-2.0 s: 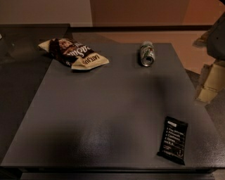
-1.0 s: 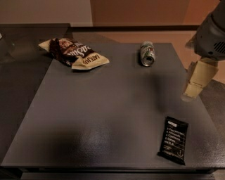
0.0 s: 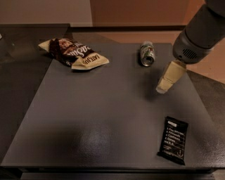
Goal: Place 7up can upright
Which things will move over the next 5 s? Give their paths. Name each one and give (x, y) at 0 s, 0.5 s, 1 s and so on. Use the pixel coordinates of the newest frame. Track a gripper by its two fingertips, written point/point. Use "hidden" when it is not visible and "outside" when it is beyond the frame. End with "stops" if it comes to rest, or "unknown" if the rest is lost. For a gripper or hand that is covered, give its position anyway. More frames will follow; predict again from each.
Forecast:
robot gripper: (160, 91)/(174, 51) (153, 85)/(172, 51) (150, 77)/(174, 49) (145, 71)/(172, 49) (140, 65)/(169, 48) (135, 64)/(168, 50) (134, 63)/(169, 53) (134, 63)/(170, 54) (133, 62)/(170, 53) (136, 60)/(165, 52) (141, 58)/(156, 51)

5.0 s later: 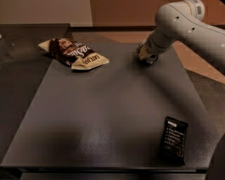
silver and green 7up can: (148, 52) (145, 48) (146, 44) (148, 40) (150, 36) (156, 33) (160, 29) (159, 25) (159, 21) (158, 17) (155, 16)
robot gripper: (141, 58)/(156, 51) (139, 55)/(153, 48) (139, 51)/(154, 44) (140, 46)/(157, 41) (141, 41)/(160, 38) (146, 38)/(165, 36) (149, 33)/(169, 34) (148, 28)/(168, 32) (148, 24)/(167, 30) (147, 20)/(164, 28) (143, 17)/(158, 27)

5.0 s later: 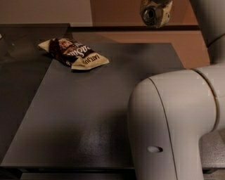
silver and green 7up can: (155, 16) (157, 12) (158, 12) (158, 23) (157, 34) (155, 38) (155, 42) (155, 44) (156, 45) (156, 46) (153, 47)
robot gripper: (143, 17)/(158, 27) (146, 12)/(160, 23) (147, 11)/(160, 23) (146, 22)/(160, 34) (145, 32)/(157, 44) (143, 35)/(156, 48) (143, 39)/(155, 53) (142, 41)/(155, 55) (144, 41)/(156, 55) (144, 41)/(156, 57) (142, 40)/(152, 57)

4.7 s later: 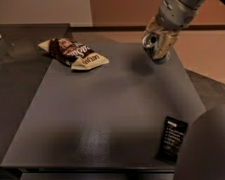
silver and green 7up can: (156, 48) (151, 47) (146, 46) (144, 46) (141, 50) (137, 55) (134, 62) (130, 68) (126, 73) (123, 76) (120, 78)
robot gripper: (144, 43)/(155, 58) (140, 39)/(151, 56) (136, 36)/(146, 54) (133, 34)/(143, 55) (130, 37)/(140, 58) (127, 42)/(136, 63) (123, 50)/(133, 70) (120, 56)/(129, 75) (116, 60)/(125, 79) (114, 64)/(122, 82) (111, 65)/(119, 83)

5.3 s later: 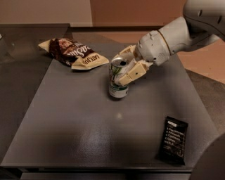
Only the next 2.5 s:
silver and green 7up can: (119, 77) (117, 79) (116, 81) (115, 82) stops
robot gripper: (110, 65)/(117, 83) (109, 67)/(115, 84) (107, 68)/(113, 86) (107, 70)/(113, 88) (108, 65)/(116, 93) (109, 55)/(122, 100)

